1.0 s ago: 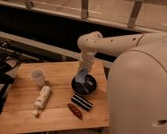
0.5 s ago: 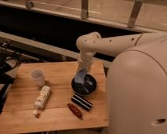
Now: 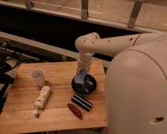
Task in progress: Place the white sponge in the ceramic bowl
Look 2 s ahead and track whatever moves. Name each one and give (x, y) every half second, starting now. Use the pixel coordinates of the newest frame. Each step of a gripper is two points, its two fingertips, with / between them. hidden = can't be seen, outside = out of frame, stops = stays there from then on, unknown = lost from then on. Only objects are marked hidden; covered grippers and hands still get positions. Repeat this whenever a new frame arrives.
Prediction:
grey-white sponge: (80, 76) (79, 76) (79, 76) (80, 78) (85, 82)
robot's right gripper: (76, 72)/(88, 71) (75, 73)/(87, 72) (75, 73)/(87, 72) (74, 73)/(86, 72) (72, 73)/(88, 71)

